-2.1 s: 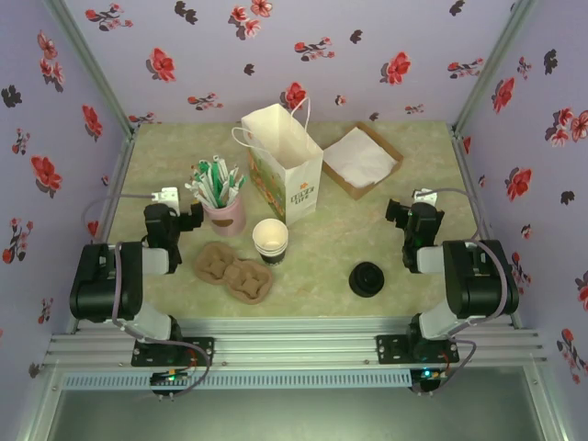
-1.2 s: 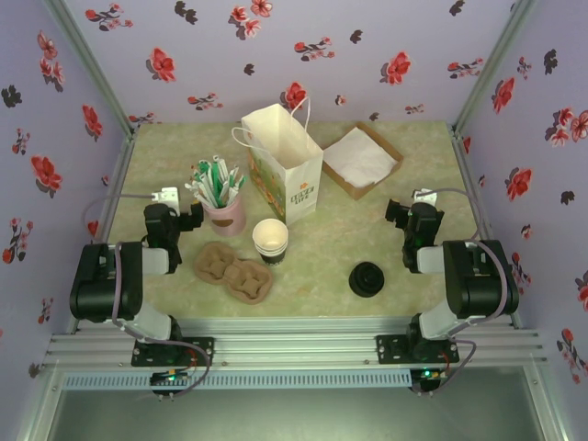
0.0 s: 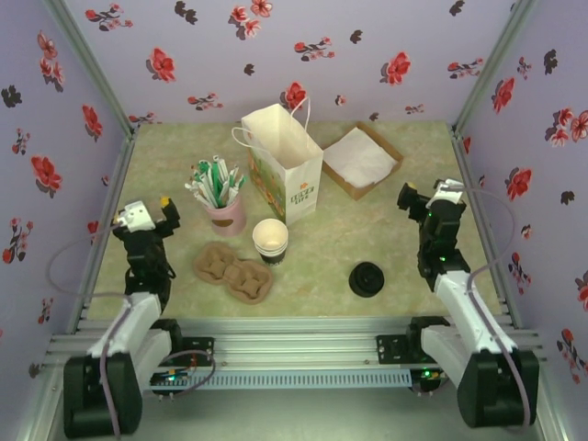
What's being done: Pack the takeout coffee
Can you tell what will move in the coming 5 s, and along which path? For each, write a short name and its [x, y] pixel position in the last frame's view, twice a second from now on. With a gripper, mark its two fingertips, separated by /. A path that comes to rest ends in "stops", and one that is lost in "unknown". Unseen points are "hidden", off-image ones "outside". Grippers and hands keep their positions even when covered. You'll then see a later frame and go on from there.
robot's left gripper: [126, 211]/[161, 198] [99, 218]/[130, 195] [129, 222]/[157, 207] [184, 223]/[200, 208] [227, 242]/[246, 231] [233, 252]/[245, 246] [239, 253]/[249, 248] [244, 254]/[251, 250] stops
robot's right gripper: [413, 185]/[447, 196] [433, 189]/[468, 207] [427, 214]/[457, 234] [392, 214]/[412, 228] [338, 219]/[359, 222] [290, 218]/[306, 215] [281, 222]/[291, 219] [281, 227]/[289, 225] [284, 228]/[287, 227] stops

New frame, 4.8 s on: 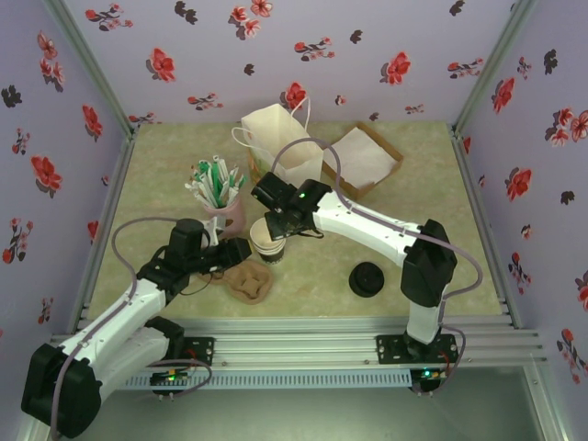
green paper cup: [268, 238] [267, 238] [266, 239] [266, 239] [265, 234] [273, 228] [304, 232] [319, 243] [314, 256] stops
robot's left gripper: [247, 252]/[253, 248] [246, 252]/[254, 248] [247, 254]/[255, 249] [247, 254]/[255, 249] [247, 254]/[255, 249] [246, 255]/[254, 250] [240, 255]/[258, 245] [241, 242]/[262, 238] [257, 247]/[284, 249] [258, 246]/[286, 248] [272, 243]/[300, 250]
robot's right gripper: [284, 227]/[284, 227] [282, 229]/[282, 229] [281, 230]/[282, 230] [281, 229]/[282, 229] [281, 225]/[282, 225] [289, 215]/[289, 215] [325, 208]/[325, 208] [344, 243]/[345, 243] [330, 247]/[331, 247] [326, 248]/[333, 247] [341, 241]/[375, 242]

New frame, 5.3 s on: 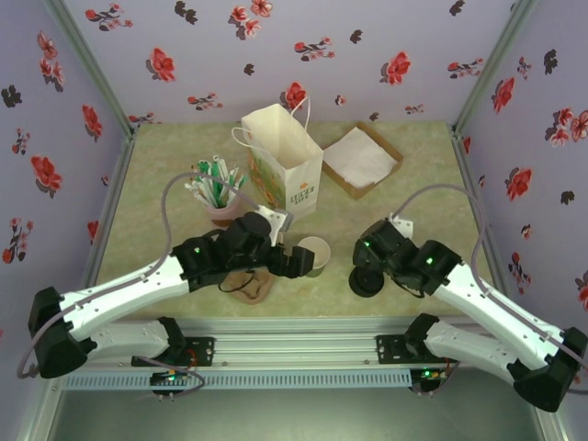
black plastic lid: [367, 277] [367, 277] [367, 277] [366, 277] [366, 277] [366, 277] [366, 277] [367, 274] [369, 264] [359, 250] [337, 244]
robot's left gripper: [284, 247]/[312, 256] [291, 247]/[320, 258] [290, 247]/[319, 258] [290, 246]/[319, 258] [289, 246]/[318, 257] [288, 246]/[317, 257] [287, 246]/[317, 257] [287, 246]/[317, 257] [284, 244]/[314, 255] [268, 234]/[296, 248] [248, 238]/[278, 255]
robot's right gripper: [364, 250]/[400, 258] [371, 261]/[403, 275] [362, 267]/[388, 280] [358, 268]/[384, 280] [358, 269]/[382, 281] [358, 270]/[381, 281] [358, 270]/[381, 280] [360, 270]/[382, 280] [361, 261]/[385, 271] [354, 242]/[378, 249] [324, 240]/[350, 241]

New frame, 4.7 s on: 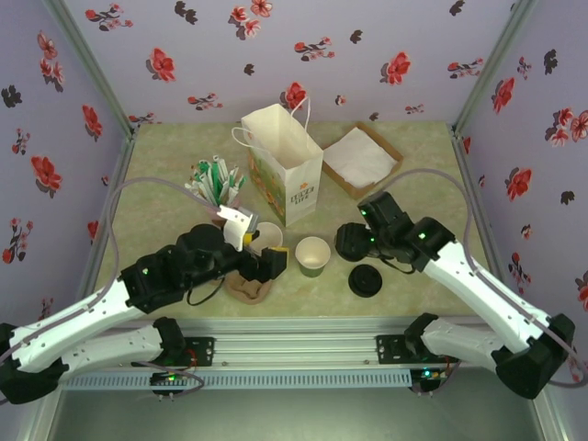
black plastic lid: [353, 244] [327, 244] [318, 248] stops
robot's left gripper: [260, 233]/[288, 250] [241, 240]/[271, 257] [230, 245]/[259, 258] [231, 247]/[261, 260] stops
robot's right gripper: [343, 239]/[367, 244] [317, 242]/[342, 241] [304, 248]/[329, 243] [303, 250]/[328, 245] [301, 251]/[327, 246] [302, 252]/[327, 247] [300, 251]/[325, 246] [301, 251]/[326, 246] stops

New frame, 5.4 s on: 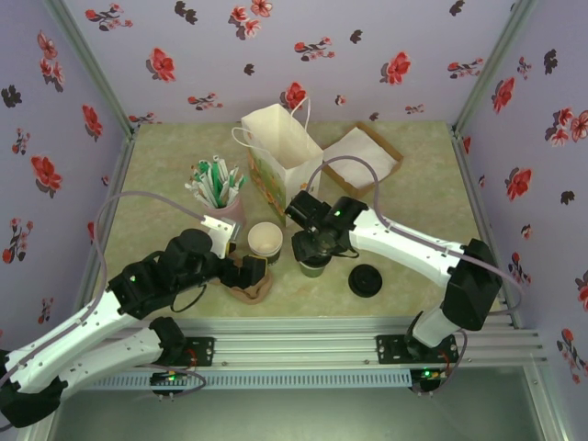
robot's left gripper: [236, 246]/[265, 259] [236, 246]/[265, 259] [237, 246]/[266, 259] [237, 246]/[266, 259] [237, 246]/[266, 259] [238, 246]/[267, 259] [238, 246]/[267, 259] [239, 246]/[268, 259] [239, 246]/[268, 259] [244, 247]/[273, 259] [272, 247]/[280, 250]
robot's right gripper: [303, 251]/[328, 246] [301, 252]/[326, 246] [301, 252]/[325, 247] [301, 253]/[325, 247] [299, 253]/[323, 248] [299, 254]/[324, 248] [300, 255]/[324, 249] [299, 255]/[324, 248] [301, 257]/[328, 250] [300, 252]/[330, 245] [332, 248]/[343, 247]

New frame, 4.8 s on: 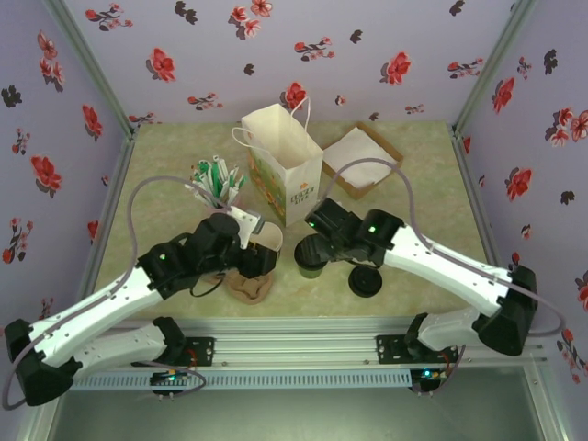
robot's left gripper: [261, 247]/[276, 253] [294, 250]/[294, 250] [306, 252]/[306, 252] stops
robot's right gripper: [312, 249]/[338, 244] [341, 253]/[342, 253] [331, 252]/[332, 252] [329, 253]/[329, 253] [328, 252]/[329, 252] [327, 251]/[327, 251] [333, 253]/[334, 253] [322, 259]/[323, 259] stops

